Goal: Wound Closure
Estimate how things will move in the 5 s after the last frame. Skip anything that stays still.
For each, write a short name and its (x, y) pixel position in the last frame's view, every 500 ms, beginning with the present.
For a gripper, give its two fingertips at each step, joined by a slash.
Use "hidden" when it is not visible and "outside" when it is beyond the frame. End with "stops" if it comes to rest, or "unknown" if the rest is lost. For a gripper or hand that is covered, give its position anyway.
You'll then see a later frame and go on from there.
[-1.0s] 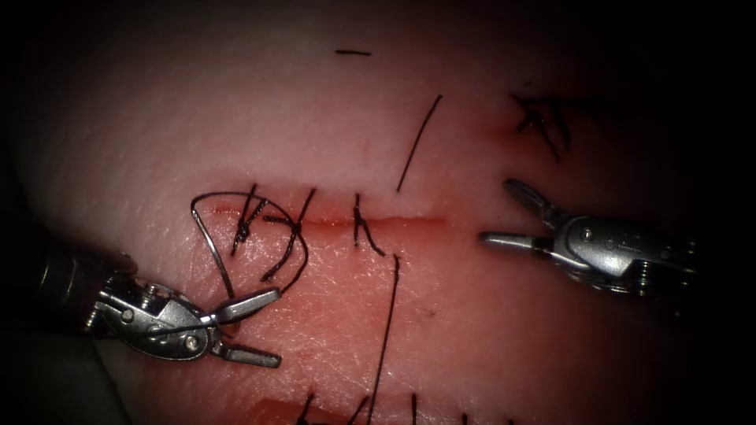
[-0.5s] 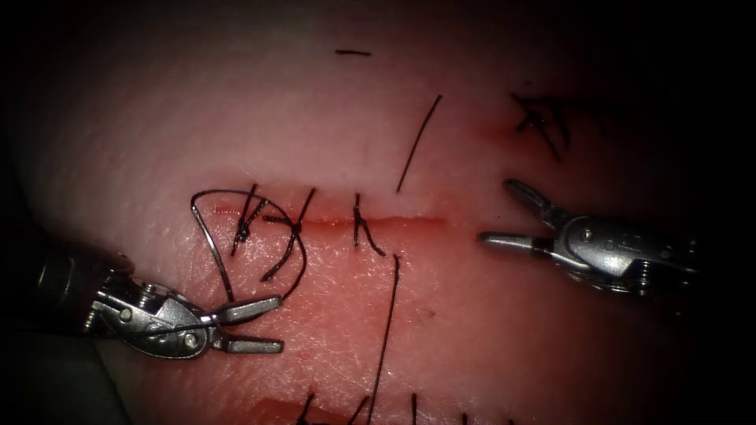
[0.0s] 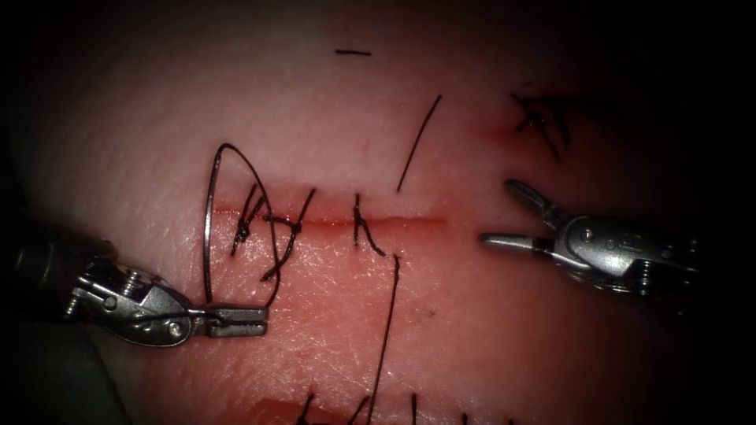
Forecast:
curved suture needle: (209, 227) (128, 151) (90, 151) (38, 281) (38, 281) (38, 281) (38, 283) (39, 291) (40, 300) (40, 300) hidden
black suture thread: (240, 248) (163, 182) (119, 176) (63, 258) (60, 258) (57, 259) (55, 264) (56, 284) (57, 303) (57, 303) hidden
left gripper: (267, 315)/(266, 329) (174, 240)/(169, 254) (150, 195)/(131, 214) (188, 161)/(120, 224) (212, 164)/(155, 233) (236, 167)/(191, 243) (263, 180)/(227, 259) (301, 231)/(268, 301) (339, 282)/(308, 342) (373, 312)/(340, 368) (405, 334)/(371, 384)

